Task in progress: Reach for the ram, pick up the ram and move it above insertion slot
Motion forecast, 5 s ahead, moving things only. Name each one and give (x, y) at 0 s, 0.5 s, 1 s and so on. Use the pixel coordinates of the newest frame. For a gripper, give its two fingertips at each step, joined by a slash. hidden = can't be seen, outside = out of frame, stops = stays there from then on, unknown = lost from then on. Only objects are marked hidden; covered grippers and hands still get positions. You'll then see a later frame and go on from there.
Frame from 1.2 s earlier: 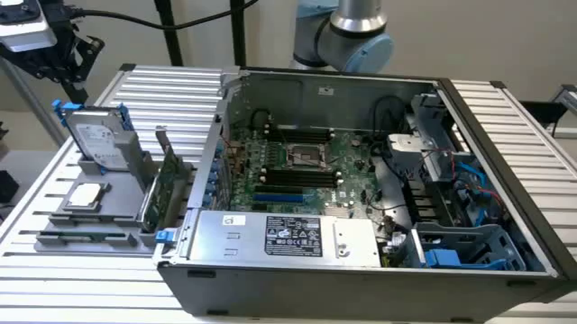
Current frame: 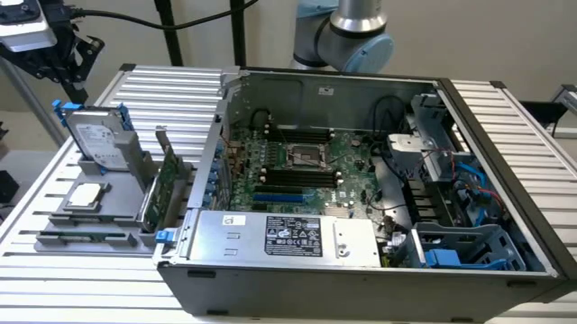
black two-finger gripper: (78, 102)/(83, 99) (72, 111)/(77, 109) (66, 121)/(71, 118) (60, 130)/(65, 128) (53, 140)/(58, 138) (45, 151)/(50, 148) stops

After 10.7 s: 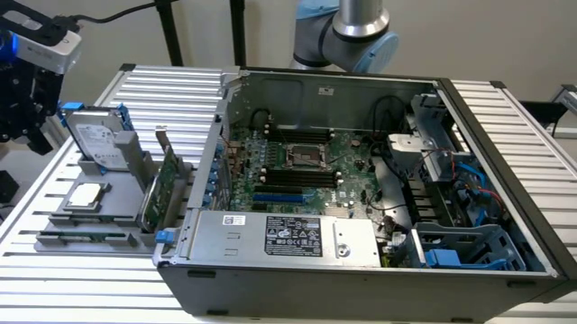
black two-finger gripper: (42, 154)/(47, 150) (42, 154)/(46, 150) (41, 154)/(45, 150) (41, 154)/(44, 150) (37, 158)/(48, 147) (34, 161)/(52, 144) (36, 167)/(54, 148) (39, 172)/(57, 153) (42, 178)/(60, 159) (45, 184)/(62, 164) (48, 189)/(65, 169)

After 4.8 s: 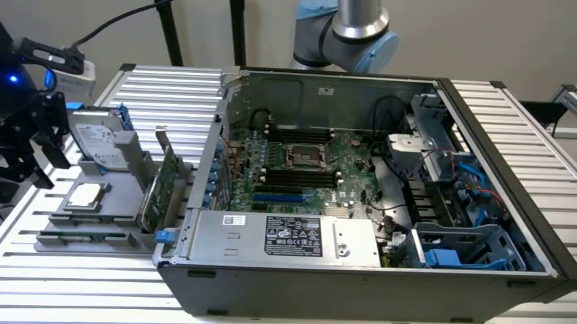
black two-finger gripper: (47, 187)/(64, 167) (50, 192)/(67, 172) (54, 196)/(70, 177) (57, 201)/(73, 182) (61, 205)/(75, 186) (64, 210)/(77, 190) (67, 214)/(79, 195) (70, 218)/(81, 199) (73, 222)/(83, 202) (75, 226)/(86, 206) (78, 229)/(88, 209)

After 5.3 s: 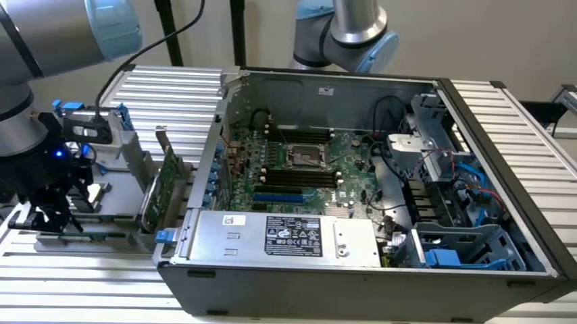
black two-finger gripper: (79, 231)/(89, 212) (83, 236)/(92, 216) (85, 239)/(95, 220) (87, 243)/(96, 223) (88, 247)/(97, 227) (89, 245)/(97, 229) (90, 244)/(96, 231) (91, 243)/(95, 233) stops

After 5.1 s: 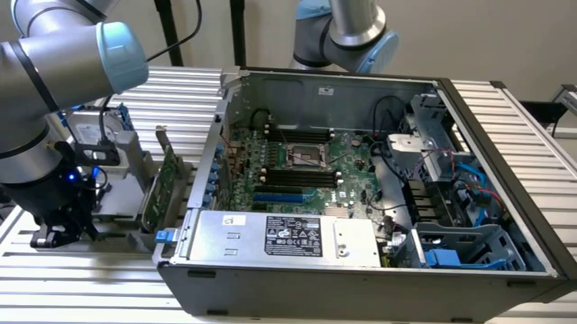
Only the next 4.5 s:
green RAM stick: (86, 238) (85, 238) (83, 235) (78, 229) (74, 223) (69, 217) (67, 209) (64, 200) (62, 190) (61, 178)
black two-finger gripper: (93, 240)/(94, 237) (92, 240)/(94, 236) (90, 237)/(92, 233) (85, 231)/(87, 227) (80, 225)/(82, 221) (75, 220)/(77, 215) (72, 211)/(74, 206) (69, 202)/(71, 198) (67, 192)/(70, 188) (68, 181)/(70, 176)

